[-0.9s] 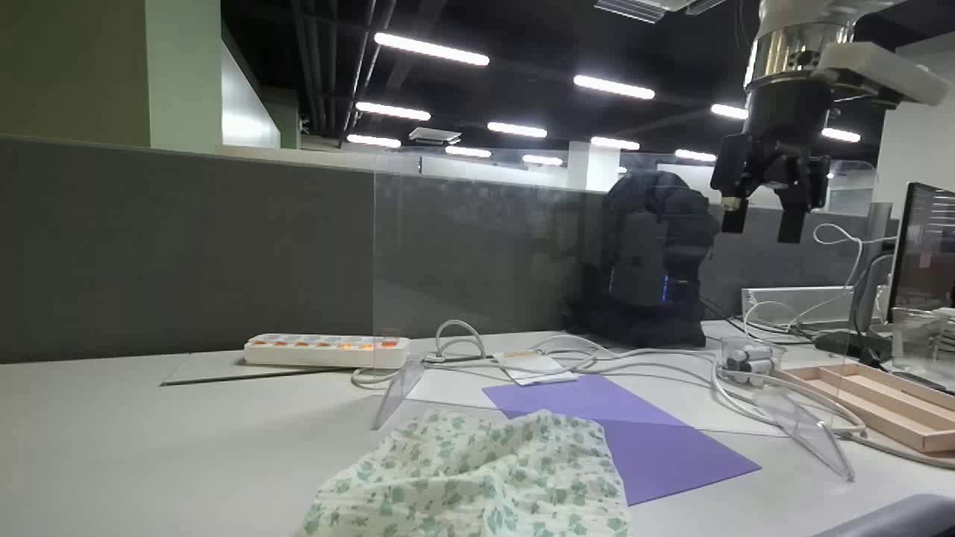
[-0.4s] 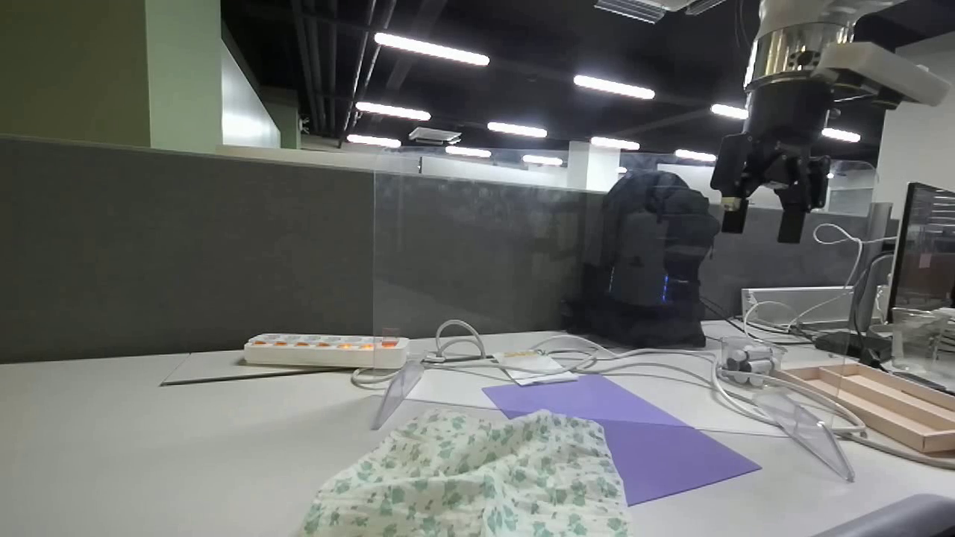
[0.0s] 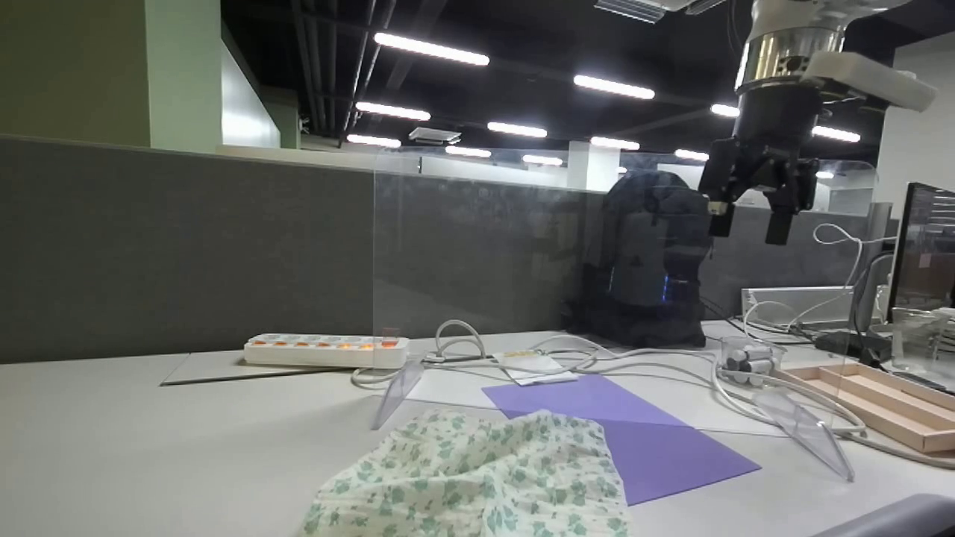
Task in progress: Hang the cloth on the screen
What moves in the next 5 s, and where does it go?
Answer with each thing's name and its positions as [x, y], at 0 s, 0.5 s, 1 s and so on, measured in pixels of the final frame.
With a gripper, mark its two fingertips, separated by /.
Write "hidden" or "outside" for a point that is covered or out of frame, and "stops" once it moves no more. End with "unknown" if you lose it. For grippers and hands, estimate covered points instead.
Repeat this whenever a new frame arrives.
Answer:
white cloth with green pattern: [477, 483] [477, 483] [477, 483] [477, 483] [477, 483] [477, 483] [477, 483] [478, 484] [479, 485] [474, 472] [460, 426]
gripper: [773, 242]/[722, 236] [702, 284]/[653, 289] [665, 360]/[618, 376] [655, 351]/[612, 369] [626, 394]/[589, 422] [618, 441]/[587, 480] [628, 468]/[602, 511] [627, 492]/[615, 513] [621, 503]/[620, 504] [575, 440]/[575, 440] [508, 305]/[507, 306]

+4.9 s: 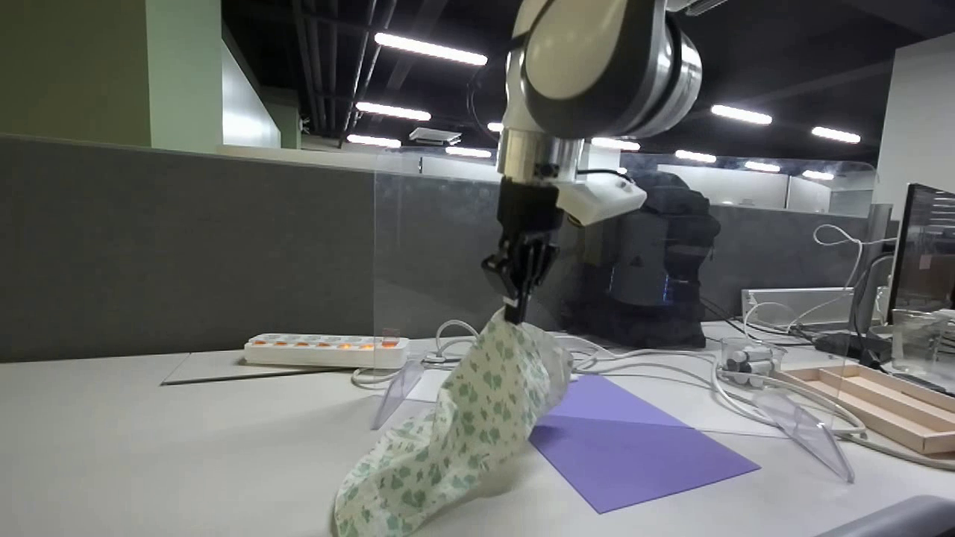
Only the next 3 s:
white cloth with green pattern: [461, 425] [450, 425] [437, 380] [415, 302] [445, 211] [464, 173] [479, 184]
gripper: [512, 316]/[511, 316] [511, 317]/[510, 318] [466, 259]/[466, 259] [431, 182]/[430, 183] [477, 99]/[476, 99] [502, 58]/[501, 58] [542, 105]/[542, 106]

